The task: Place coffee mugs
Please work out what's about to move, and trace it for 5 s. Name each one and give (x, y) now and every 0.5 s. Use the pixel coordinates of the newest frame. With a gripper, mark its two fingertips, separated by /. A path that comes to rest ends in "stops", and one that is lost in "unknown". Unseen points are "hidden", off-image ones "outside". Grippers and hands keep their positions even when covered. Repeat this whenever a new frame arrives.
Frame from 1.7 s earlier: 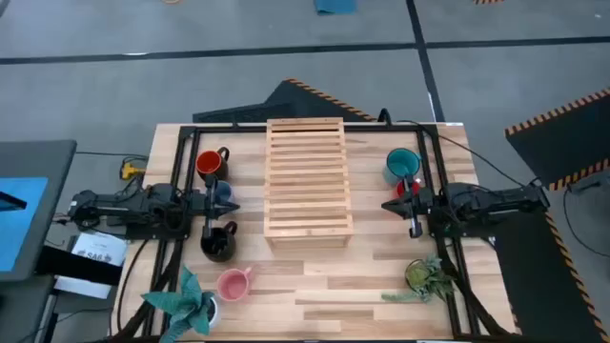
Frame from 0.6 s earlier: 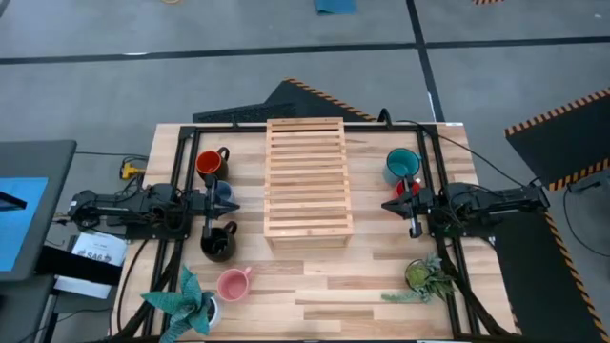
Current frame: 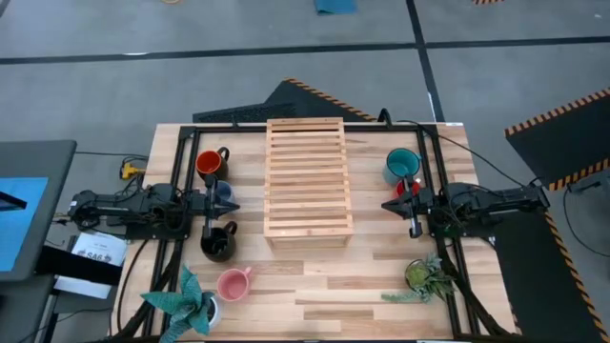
teal mug: (401, 167) (401, 167) (401, 167) (401, 167) (401, 167) (401, 167) (401, 167) (401, 166) (397, 165) (386, 147) (374, 119)
robot's right gripper: (382, 207)/(382, 205) (382, 207)/(382, 205) (382, 207)/(382, 205) (382, 207)/(382, 205) (383, 204)/(383, 202) (396, 152)/(397, 151) (401, 153)/(414, 154) (411, 166)/(425, 167) (411, 166)/(419, 166) (414, 149)/(416, 149) (388, 113)/(390, 113)

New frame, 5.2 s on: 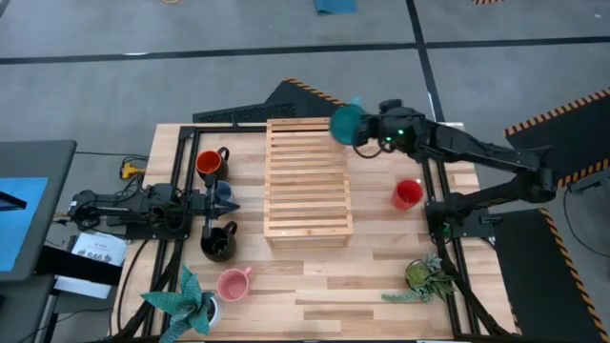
teal mug: (347, 125) (333, 128) (326, 130) stops
robot's right gripper: (364, 114)/(365, 114) (341, 118)/(342, 118) (338, 121)/(341, 120) (339, 121)/(343, 120) (336, 120)/(340, 119) (335, 119)/(346, 114) (340, 114)/(351, 107) (378, 144)/(389, 136) (394, 188)/(404, 182) (397, 205)/(408, 197) (395, 201)/(407, 192)

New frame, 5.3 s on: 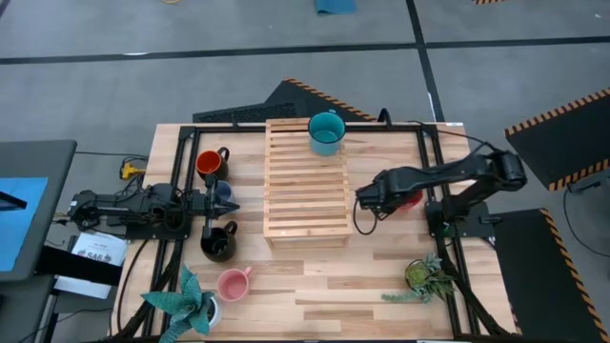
red mug: (407, 194) hidden hidden (350, 172) (329, 168) stops
robot's right gripper: (396, 200)/(407, 191) (405, 196)/(406, 195) (390, 203)/(391, 202) (347, 189)/(347, 188) (330, 186)/(330, 185) (329, 171)/(330, 170) (326, 173)/(328, 172) (323, 173)/(325, 171) (321, 172)/(323, 170) (318, 176)/(321, 173) (316, 176)/(325, 166)

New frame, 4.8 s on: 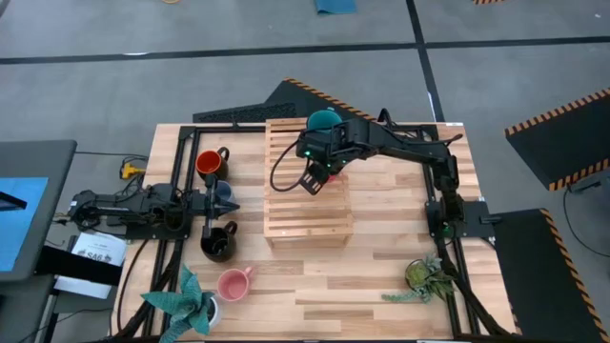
robot's left gripper: (239, 207)/(239, 207) (239, 207)/(239, 207) (239, 207)/(239, 207) (239, 207)/(239, 207) (239, 207)/(239, 207) (239, 207)/(239, 207) (237, 205)/(237, 205) (234, 188)/(234, 189) (239, 185)/(242, 195) (238, 197)/(241, 206) (227, 195)/(232, 203)
robot's right gripper: (316, 176)/(324, 169) (315, 173)/(324, 162) (316, 168)/(325, 155) (347, 162)/(355, 148) (365, 175)/(370, 162) (359, 174)/(362, 161) (365, 183)/(366, 168) (383, 184)/(384, 170) (380, 185)/(380, 170) stops

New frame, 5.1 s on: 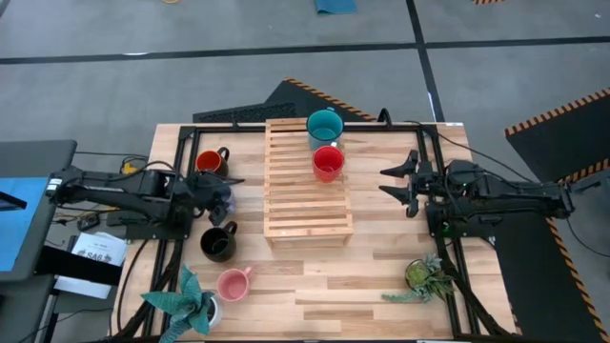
lavender blue mug: (221, 198) (221, 199) (221, 201) (220, 202) (218, 202) (222, 195) (230, 183) (238, 171) (251, 155) (265, 138) (277, 124)
robot's left gripper: (226, 196)/(231, 204) (222, 200)/(227, 209) (215, 203)/(220, 212) (214, 203)/(219, 212) (225, 202)/(229, 210) (230, 203)/(235, 212) (232, 207)/(233, 208) (238, 181)/(238, 181) (275, 146)/(275, 146) (283, 135)/(283, 135) (285, 130)/(285, 130)

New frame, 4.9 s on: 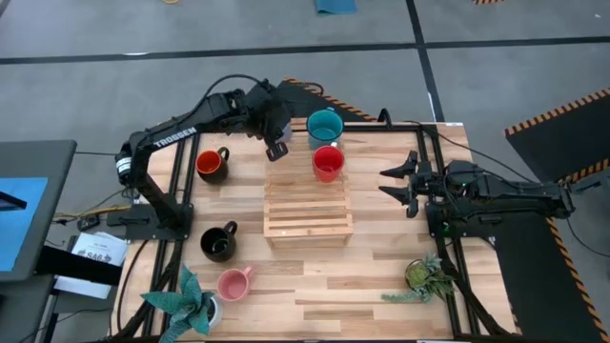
robot's left gripper: (284, 131)/(284, 131) (282, 126)/(282, 127) (287, 130)/(287, 130) (287, 127)/(289, 132) (287, 124)/(291, 132) (289, 114)/(294, 125) (275, 108)/(280, 120) (240, 140)/(246, 150) (219, 163)/(226, 171) (216, 164)/(224, 172) (215, 170)/(222, 178)

